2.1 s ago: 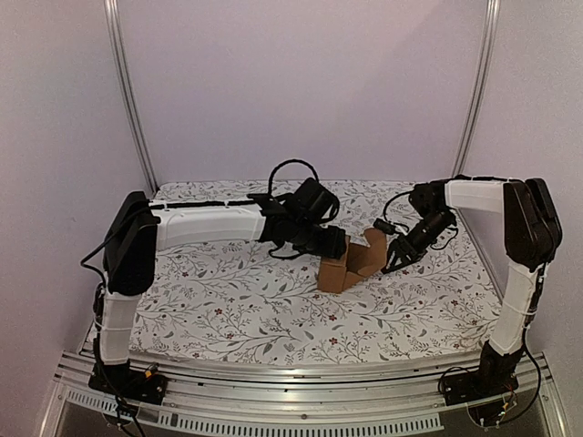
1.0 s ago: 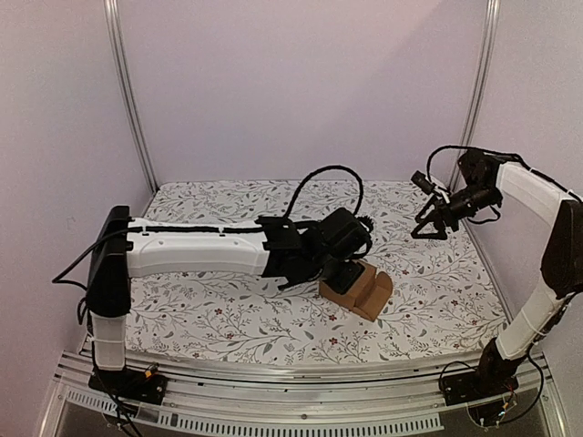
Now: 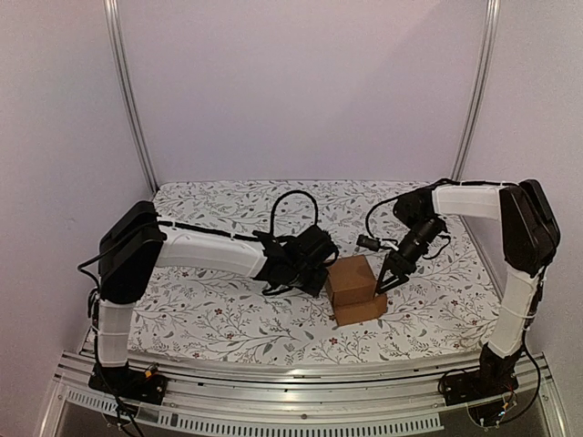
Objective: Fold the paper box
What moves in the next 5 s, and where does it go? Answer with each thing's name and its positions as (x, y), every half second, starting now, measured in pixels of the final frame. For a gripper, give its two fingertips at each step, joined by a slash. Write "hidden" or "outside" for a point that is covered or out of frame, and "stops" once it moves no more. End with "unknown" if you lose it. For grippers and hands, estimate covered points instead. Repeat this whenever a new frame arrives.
brown cardboard box: (354, 289) (354, 289) (354, 289) (360, 299) (367, 306) (369, 307) (363, 302) (361, 301) (358, 295) stops
robot's left gripper: (306, 274)/(319, 280) (303, 281)/(321, 290) (310, 298)/(333, 306) (311, 306)/(330, 312) (314, 310)/(331, 320) (332, 312)/(346, 321) (331, 301)/(333, 302) (320, 300)/(329, 308) (325, 309)/(328, 312) (325, 309)/(327, 310) (324, 307)/(325, 308)
robot's right gripper: (377, 292)/(379, 286) (386, 266)/(387, 254) (352, 268)/(353, 253) (366, 280)/(371, 269) (392, 283)/(400, 272) (408, 303)/(403, 280) (407, 316)/(395, 288) (397, 333)/(381, 303) (385, 325)/(372, 296) (389, 326)/(374, 295) (380, 314)/(368, 285)

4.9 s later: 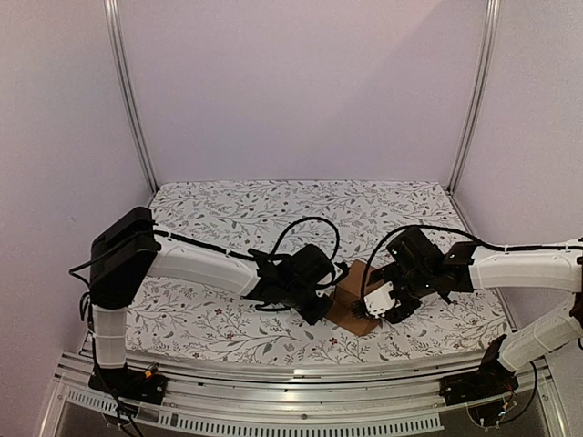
robot's left gripper: (324, 307)/(325, 309) (323, 304)/(325, 305) (323, 304)/(324, 305) (324, 305)/(325, 306) (324, 308)/(325, 310) (323, 300)/(323, 300) (322, 297)/(322, 298) (314, 292)/(325, 299) (323, 297)/(323, 297) (322, 285)/(322, 285) (316, 289)/(325, 295)
robot's right gripper: (381, 315)/(368, 285) (389, 329)/(371, 293) (379, 323)/(366, 285) (375, 324)/(364, 286) (372, 322)/(362, 285) (372, 321)/(362, 284) (368, 320)/(359, 282) (370, 316)/(362, 277) (369, 292)/(369, 257) (364, 286)/(371, 254) (375, 275)/(388, 249)

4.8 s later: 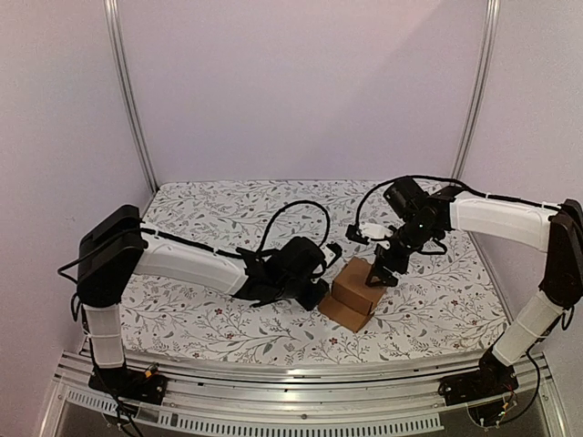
robot's left gripper: (316, 281)/(326, 289) (323, 299)/(324, 301) (328, 293)/(329, 294) (322, 294)/(330, 301) (329, 295)/(331, 297) (330, 296)/(331, 296) stops
robot's right gripper: (368, 284)/(377, 255) (378, 283)/(390, 260) (382, 292)/(394, 271) (399, 287)/(401, 253) (389, 321)/(377, 283) (379, 316)/(369, 281) (375, 314)/(368, 282) stops

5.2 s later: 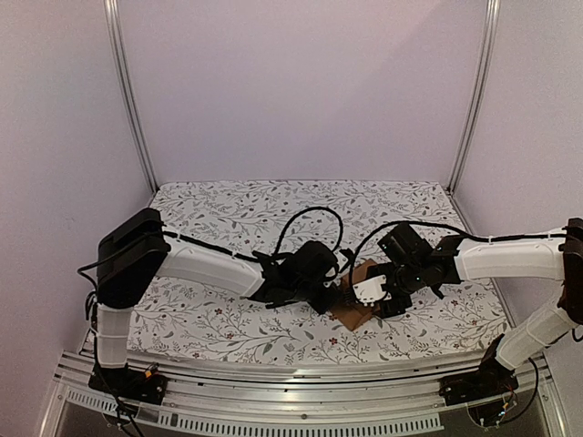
robot's left gripper: (335, 291)/(335, 291) (337, 287)/(337, 287) (341, 281)/(341, 281) (342, 279)/(342, 280) (337, 266)/(347, 273) (307, 276)/(327, 279) (323, 291)/(344, 291) (306, 299)/(324, 299) (311, 303)/(327, 304) (325, 288)/(340, 289) (329, 287)/(344, 288)
robot's right gripper: (373, 315)/(366, 286) (374, 315)/(365, 286) (373, 315)/(365, 286) (374, 315)/(366, 285) (381, 321)/(371, 288) (395, 294)/(394, 262) (399, 285)/(401, 258) (401, 288)/(404, 264) (400, 295)/(404, 274) (391, 307)/(392, 287) (386, 308)/(389, 290)

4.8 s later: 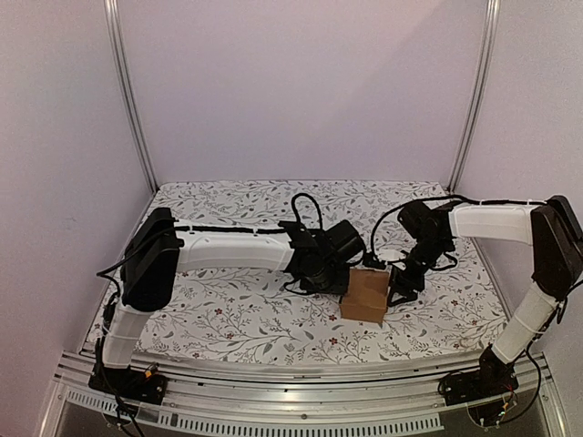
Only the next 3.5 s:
robot's left gripper: (327, 288)/(342, 289) (318, 290)/(333, 292) (318, 264)/(331, 267) (324, 275)/(337, 279) (316, 289)/(328, 293) (303, 292)/(315, 299) (220, 215)/(258, 233) (190, 204)/(229, 217)
robot's right gripper: (387, 305)/(389, 286) (383, 310)/(386, 292) (381, 306)/(384, 288) (382, 307)/(385, 289) (380, 305)/(384, 287) (386, 305)/(390, 286) (403, 239)/(418, 212) (423, 192)/(453, 174)

